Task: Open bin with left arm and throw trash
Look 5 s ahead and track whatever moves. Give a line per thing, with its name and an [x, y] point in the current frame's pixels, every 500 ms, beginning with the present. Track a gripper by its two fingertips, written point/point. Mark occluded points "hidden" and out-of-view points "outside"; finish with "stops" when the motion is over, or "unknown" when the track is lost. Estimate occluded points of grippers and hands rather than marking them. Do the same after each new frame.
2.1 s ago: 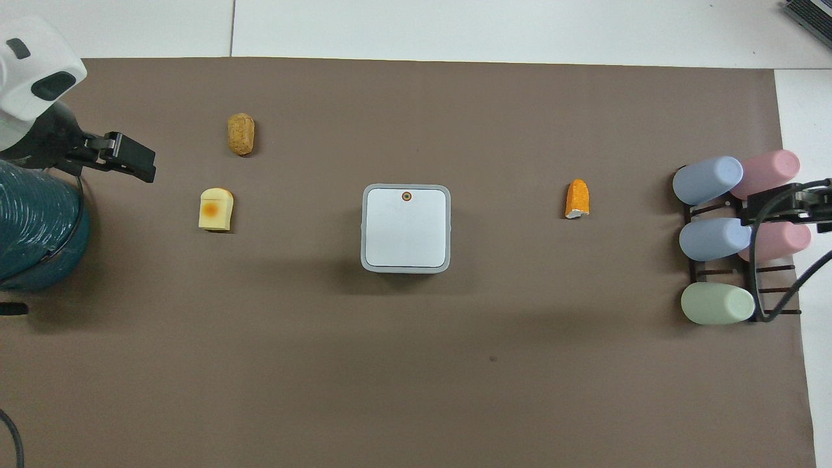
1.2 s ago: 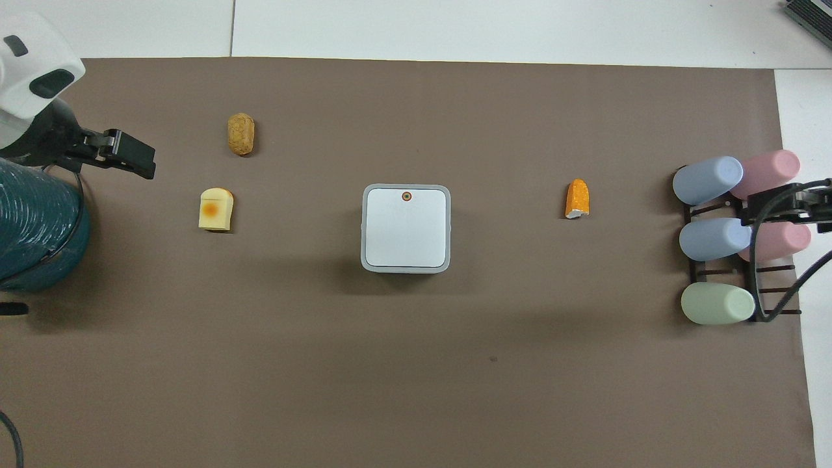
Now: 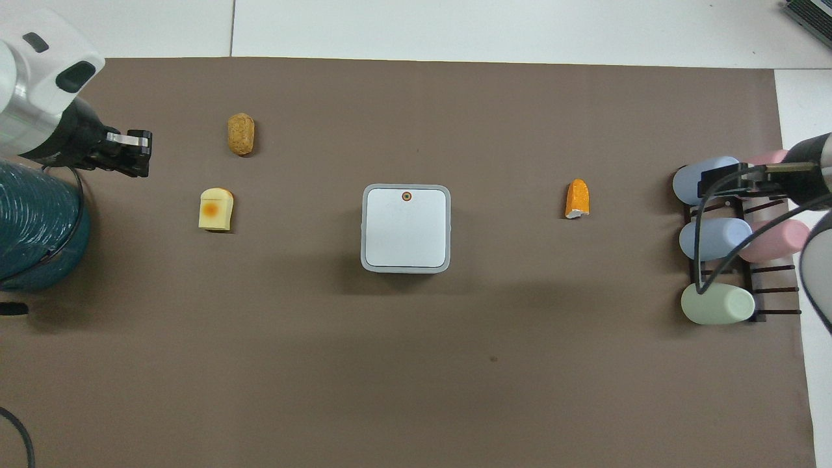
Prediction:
white bin lid: [406, 227] [406, 227] [406, 227] [406, 227] [406, 227] [406, 227] [406, 240] [406, 257] stops
orange and white food piece: [577, 199] [577, 199] [577, 199] [577, 199] [577, 199] [576, 196] [571, 184] [541, 172] [432, 184] [402, 207] [387, 215]
robot's left gripper: [175, 176]/[174, 176] [281, 191]/[280, 192] [341, 188]/[341, 188] [376, 194]/[375, 195] [396, 197]/[395, 197] [406, 202]/[405, 202] [383, 194]/[382, 194] [280, 190]/[279, 190] [215, 168]/[179, 172] [206, 154]/[145, 158] [203, 171]/[149, 170]
robot's right gripper: [734, 181]/[671, 182] [662, 172]/[608, 171] [639, 172]/[588, 171] [632, 177]/[582, 176] [612, 191]/[566, 191] [589, 204]/[569, 204] [597, 184]/[578, 182] [551, 182]/[530, 177] [434, 203]/[415, 194] [414, 224]/[395, 215] [417, 231]/[378, 212]

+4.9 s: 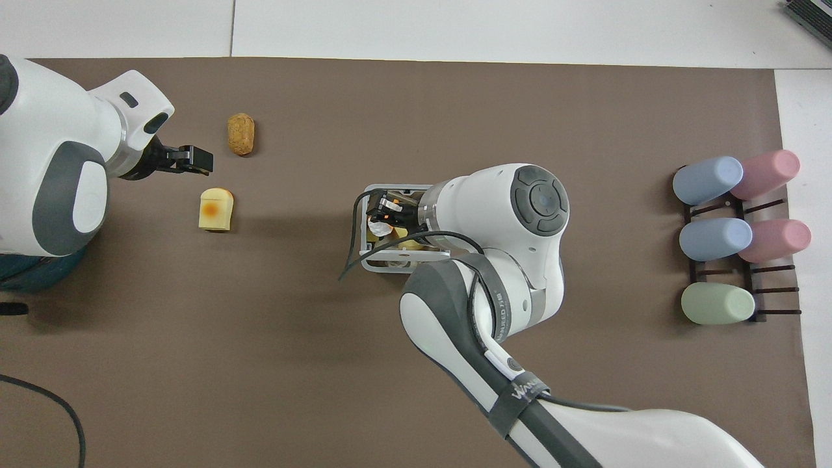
orange and white food piece: [387, 218] [386, 202] [386, 202] [386, 202] [386, 202] [386, 202] [386, 202] hidden hidden hidden [382, 204]
yellow bread piece: [216, 209] [216, 209] [216, 209] [216, 209] [230, 198] [285, 193] [346, 206] [393, 224] [407, 230] stops
robot's left gripper: [203, 167]/[148, 167] [222, 187]/[172, 186] [237, 199]/[191, 195] [230, 202]/[204, 199] [220, 186]/[214, 186] [302, 177]/[297, 177] [387, 196]/[382, 196] [410, 227]/[406, 227] [415, 215]/[390, 217] [381, 171]/[329, 177] [293, 140]/[244, 139]
robot's right gripper: [410, 232]/[378, 218] [473, 191]/[425, 172] [635, 166]/[576, 155] [770, 191]/[700, 183] [808, 211]/[737, 204] [798, 216]/[727, 210] stops

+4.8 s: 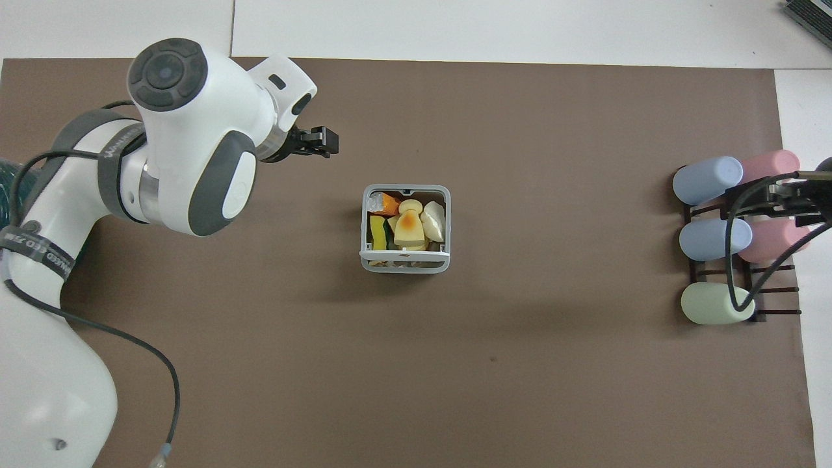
brown nugget: hidden hidden [241, 134] [241, 134] [241, 134] hidden [242, 130] [283, 137] [354, 179] [402, 221] [413, 238]
robot's left gripper: [318, 146]/[266, 148] [284, 140]/[237, 135] [252, 132]/[206, 121] [256, 139]/[212, 127] [263, 142]/[220, 130] [254, 135]/[234, 129] [251, 129]/[231, 125] [326, 144]/[304, 142] [377, 179]/[353, 178] [408, 235]/[386, 235] [414, 232]/[393, 233]

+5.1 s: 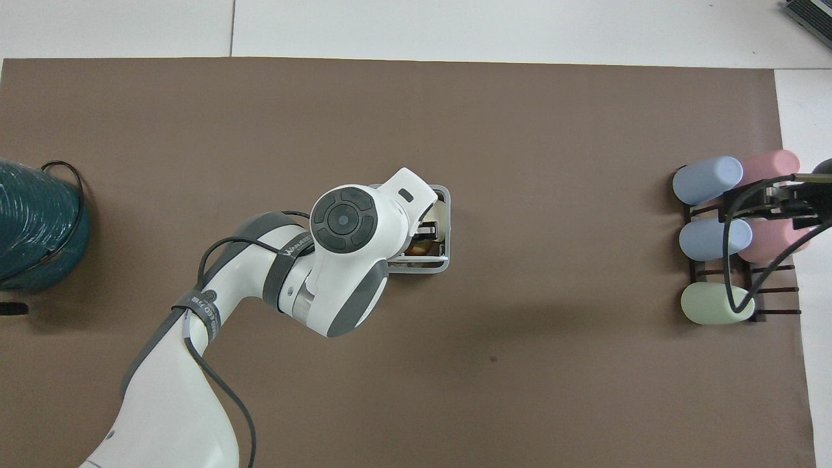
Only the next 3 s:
brown nugget: [415, 241] [406, 238] [393, 234] [386, 234] stops
robot's left gripper: [416, 231]/[395, 232] [429, 226]/[390, 230] [425, 215]/[374, 221] [367, 182]/[312, 193] [216, 153]/[151, 163] [134, 148]/[59, 144] [145, 149]/[72, 145]

